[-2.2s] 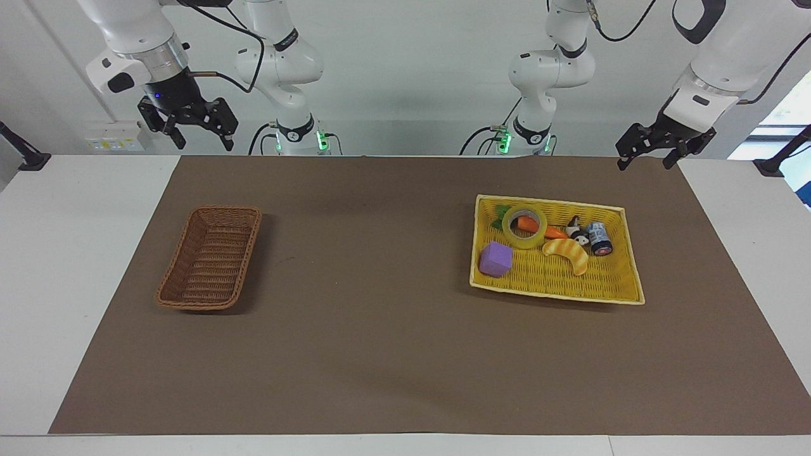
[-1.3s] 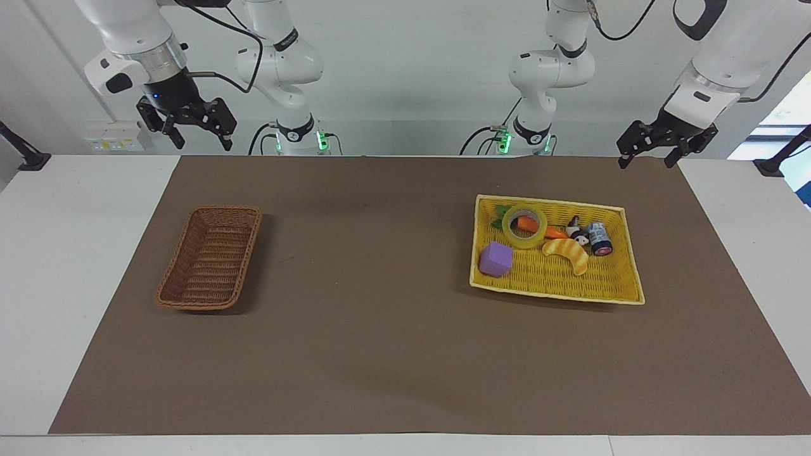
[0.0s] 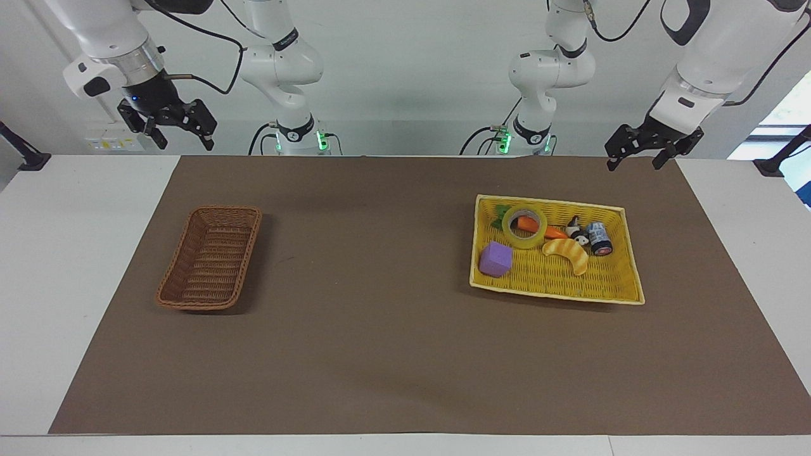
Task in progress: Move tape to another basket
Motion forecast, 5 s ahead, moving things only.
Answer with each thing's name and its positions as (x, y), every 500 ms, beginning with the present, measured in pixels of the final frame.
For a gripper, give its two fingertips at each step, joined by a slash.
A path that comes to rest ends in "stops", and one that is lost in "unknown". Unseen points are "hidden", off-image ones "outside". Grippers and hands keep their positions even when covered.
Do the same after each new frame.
yellow tape roll: (525, 225) (525, 225) (525, 225) (525, 225) (524, 223) (532, 220) (536, 210) (503, 188) (449, 167) (415, 156) (393, 150)
robot's left gripper: (614, 167)/(656, 165) (582, 182)/(623, 181) (554, 199)/(592, 197) (524, 219)/(557, 211) (530, 222)/(546, 217) (544, 218)/(551, 215) (553, 213)/(561, 210) (523, 190)/(532, 188) (461, 170)/(470, 170) (424, 158)/(433, 158) (405, 157)/(415, 158)
robot's right gripper: (166, 146)/(210, 147) (167, 146)/(210, 147) (168, 147)/(212, 148) (168, 148)/(212, 149) (169, 149)/(212, 150) (169, 149)/(213, 150) (169, 149)/(213, 150) (169, 149)/(213, 150) (171, 149)/(215, 150) (231, 150)/(269, 141) (290, 149)/(322, 139)

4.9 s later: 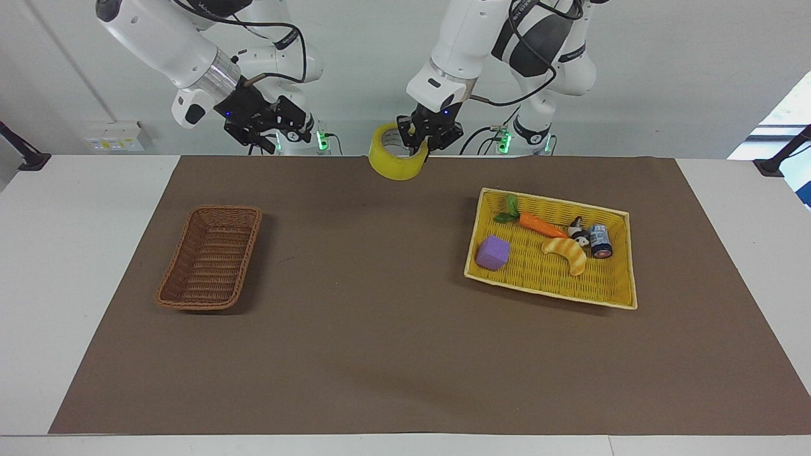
yellow tape roll: (398, 151) (380, 149) (374, 149) (370, 149) (369, 152) (367, 153) (365, 153) (331, 149) (250, 156) (211, 209) (201, 238)
robot's left gripper: (412, 159)/(421, 160) (395, 158)/(404, 160) (389, 158)/(398, 160) (385, 158)/(394, 160) (380, 159)/(395, 162) (367, 148)/(407, 158) (369, 135)/(408, 144) (393, 140)/(428, 142) (429, 154)/(465, 152) (495, 164)/(534, 162) (571, 173)/(615, 176)
robot's right gripper: (277, 150)/(310, 140) (321, 147)/(349, 136) (339, 145)/(365, 138) (338, 146)/(362, 138) (343, 145)/(356, 141) (346, 146)/(354, 144) (343, 146)/(350, 144) (311, 144)/(318, 142) (228, 152)/(235, 150) (182, 216)/(191, 214) (177, 243)/(186, 238)

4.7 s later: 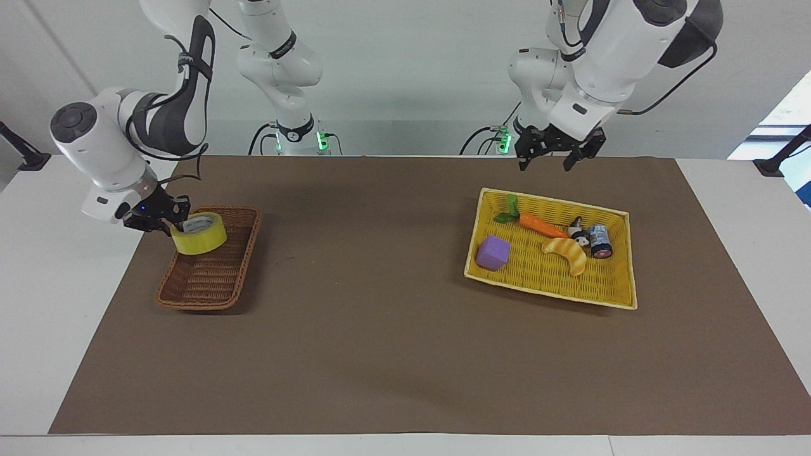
yellow tape roll: (198, 233) (204, 242) (208, 243) (211, 249) (212, 257) stops
robot's left gripper: (528, 168)/(569, 168) (590, 173)/(634, 178) (638, 169)/(685, 174) (637, 166)/(683, 169) (635, 167)/(679, 166) stops
robot's right gripper: (171, 233)/(181, 230) (178, 247)/(187, 242) (184, 251)/(192, 245) (184, 252)/(195, 244) (170, 258)/(203, 235) (173, 253)/(208, 231) (225, 235)/(263, 224) (227, 217)/(270, 214) (211, 176)/(258, 178) (220, 137)/(265, 143) (195, 131)/(240, 134)

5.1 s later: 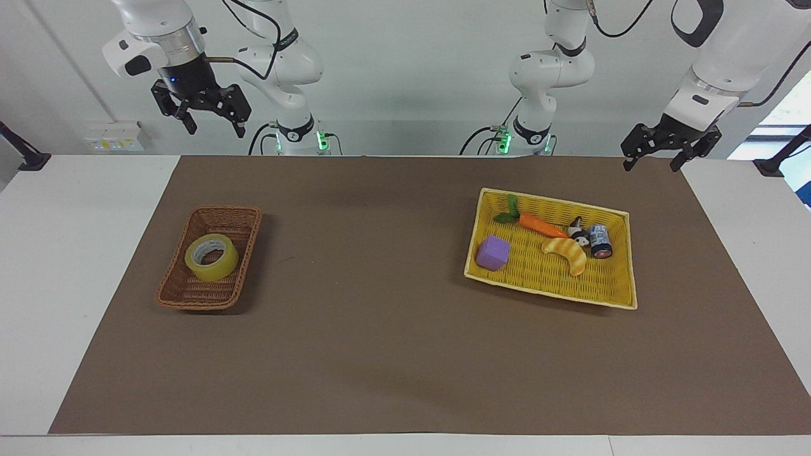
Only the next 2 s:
robot's right gripper: (195, 131)/(240, 134) (174, 134)/(220, 136) (175, 140)/(221, 142) (172, 146)/(218, 147) (173, 148)/(219, 149)

